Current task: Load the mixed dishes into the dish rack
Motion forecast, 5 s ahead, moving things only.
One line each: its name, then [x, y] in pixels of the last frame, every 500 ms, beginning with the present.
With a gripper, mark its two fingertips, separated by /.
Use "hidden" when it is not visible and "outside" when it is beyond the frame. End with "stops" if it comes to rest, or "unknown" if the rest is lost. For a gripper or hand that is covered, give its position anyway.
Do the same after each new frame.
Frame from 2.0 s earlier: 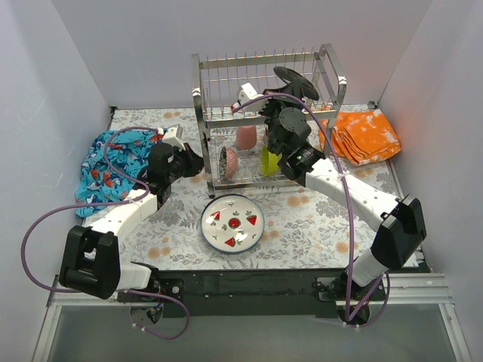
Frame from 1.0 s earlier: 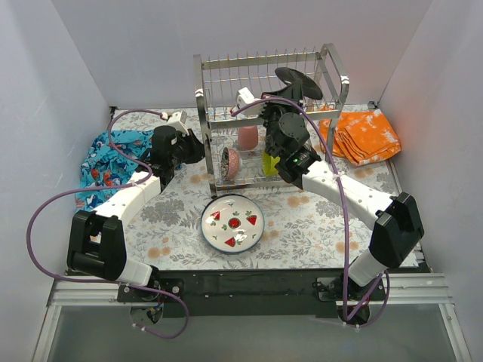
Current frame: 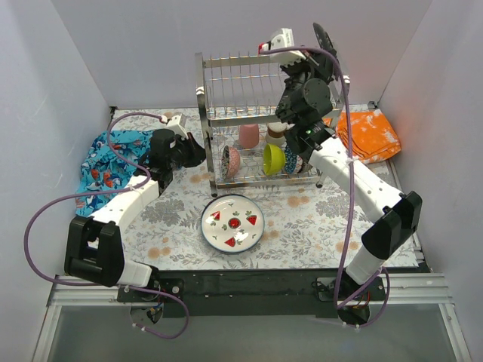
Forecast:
black plate: [326, 51] hidden [324, 59] hidden [329, 64] [329, 71] hidden hidden [331, 74] stops
robot's left gripper: [209, 153]/[210, 153] [209, 153]/[210, 153] [209, 160]/[210, 159] [210, 160]/[211, 160] [210, 162]/[211, 162] [211, 164]/[212, 164] [211, 164]/[212, 163] [195, 168]/[211, 167] [196, 193]/[212, 198] [203, 205]/[213, 208] [207, 211]/[209, 211]
robot's right gripper: [333, 50]/[333, 50] [341, 34]/[341, 34] [345, 55]/[345, 55] [332, 64]/[332, 64] [338, 56]/[338, 56] [333, 68]/[335, 68] [340, 52]/[352, 49] [340, 45]/[371, 41] [320, 114]/[352, 102] [320, 159]/[345, 146] [316, 168]/[337, 155]

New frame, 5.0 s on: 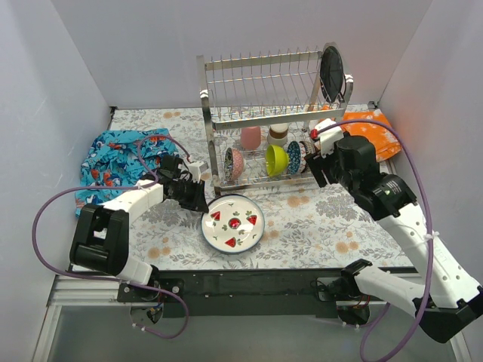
white watermelon pattern plate: [232, 223] [229, 226] [228, 227] [229, 227] [232, 217] [247, 171] [275, 87] [310, 41] [317, 45] [318, 55] [319, 62]
robot's left gripper: [207, 210]/[210, 211] [205, 206]/[206, 206] [207, 202]/[208, 203] [211, 201]/[212, 201] [207, 189]/[215, 195] [184, 144]/[189, 146] [181, 156]/[183, 156] [189, 160]/[190, 159] [192, 164]/[193, 164] stops
robot's right gripper: [317, 167]/[338, 154] [281, 194]/[293, 178] [253, 215]/[257, 200] [240, 213]/[243, 201] [244, 204]/[244, 203] [262, 149]/[262, 148] [317, 62]/[317, 61] [330, 40]/[331, 40] [330, 45]/[331, 45] [332, 48]/[333, 48] [333, 57]/[333, 57]

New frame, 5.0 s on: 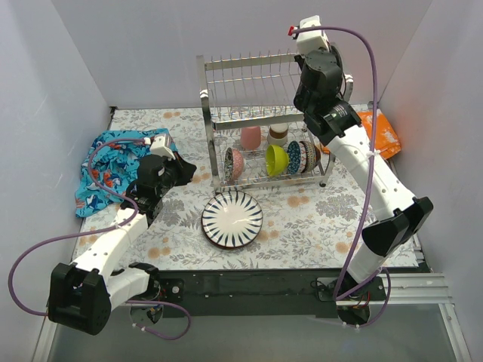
robot's left gripper: [194, 166]/[195, 165] [191, 172]/[208, 169] [196, 184]/[212, 186] [201, 196]/[215, 198] [201, 198]/[215, 199] [201, 197]/[215, 199] [202, 200]/[216, 201] [202, 199]/[216, 200] [208, 204]/[213, 204] [209, 204]/[211, 204] [205, 205]/[206, 206]
robot's right gripper: [333, 57]/[333, 57] [320, 49]/[335, 45] [336, 55]/[377, 48] [342, 90]/[379, 83] [313, 76]/[345, 66] [326, 58]/[354, 51] [336, 53]/[362, 48] [336, 50]/[368, 44] [360, 78]/[404, 70] [323, 126]/[355, 107] [280, 204]/[294, 184]

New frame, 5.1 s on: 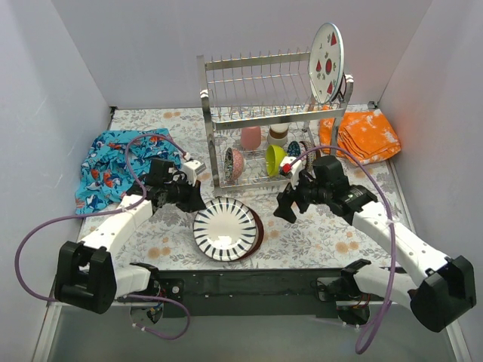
blue striped white plate: [225, 229] [224, 228] [225, 226] [231, 214] [254, 158] [285, 75] [316, 56] [323, 57] [319, 63] stops
robot's left gripper: [205, 206]/[206, 207] [207, 202]/[209, 203] [209, 198]/[210, 200] [200, 184]/[211, 192] [201, 155]/[208, 159] [186, 167]/[187, 167] [187, 167]/[188, 167] [189, 169]/[190, 169] [189, 174]/[191, 174] [190, 177]/[203, 179] [201, 196]/[213, 201]
robot's right gripper: [274, 212]/[285, 192] [246, 217]/[252, 199] [237, 214]/[241, 201] [244, 202]/[244, 201] [264, 155]/[265, 152] [304, 71]/[308, 67] [328, 49]/[332, 48] [339, 49]/[343, 49] [324, 59]/[328, 58] [308, 61]/[328, 57] [324, 60]/[353, 53]

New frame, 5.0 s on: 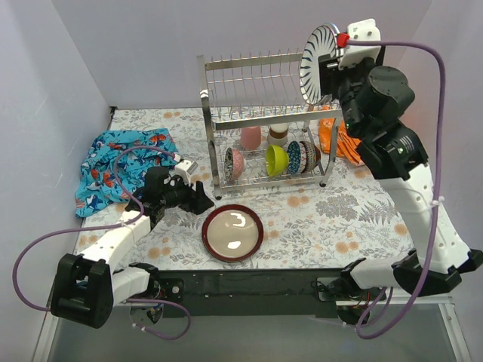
red-rimmed beige plate: [232, 233] [232, 233] [232, 235] [221, 235] [218, 227] [235, 195] [261, 144] [289, 65] [292, 59] [303, 49] [300, 55]
robot's left gripper: [202, 197]/[214, 203] [204, 208]/[214, 213] [210, 218]/[212, 219] [200, 211]/[202, 212] [202, 205]/[203, 207] [205, 188]/[207, 191] [144, 130]/[172, 133] [167, 160]/[169, 160] [172, 163]/[173, 163] [175, 165]/[177, 165] [178, 170]/[179, 170]
robot's right gripper: [328, 62]/[358, 55] [312, 113]/[337, 99] [292, 152]/[308, 133] [270, 203]/[275, 184] [243, 216]/[242, 197] [231, 204]/[231, 200] [272, 136]/[274, 130] [309, 61]/[316, 56] [297, 61]/[304, 59] [309, 53]/[317, 52] [309, 58]/[316, 56]

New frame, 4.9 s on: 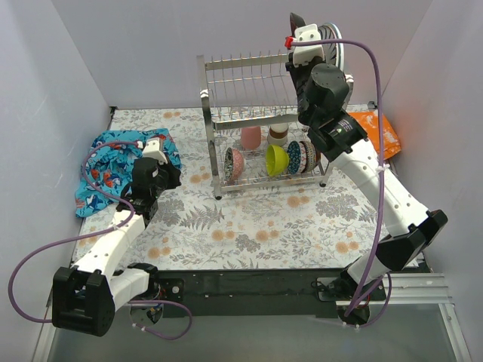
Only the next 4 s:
red-rimmed beige plate: [300, 54] [300, 58] [303, 59] [301, 61] [302, 61] [303, 62] [304, 64] [307, 65] [309, 66]
robot's left gripper: [178, 170]/[179, 170] [178, 170]/[180, 170] [180, 172]/[181, 171] [181, 173]/[183, 173] [184, 175]/[187, 174] [184, 178]/[192, 177] [186, 177]/[195, 176] [185, 178]/[197, 176] [184, 178]/[200, 177]
robot's right gripper: [308, 58]/[316, 56] [308, 61]/[316, 59] [310, 61]/[318, 60] [308, 63]/[315, 61] [310, 63]/[317, 62] [311, 64]/[318, 62] [314, 66]/[322, 64] [306, 62]/[334, 55] [343, 66]/[384, 58]

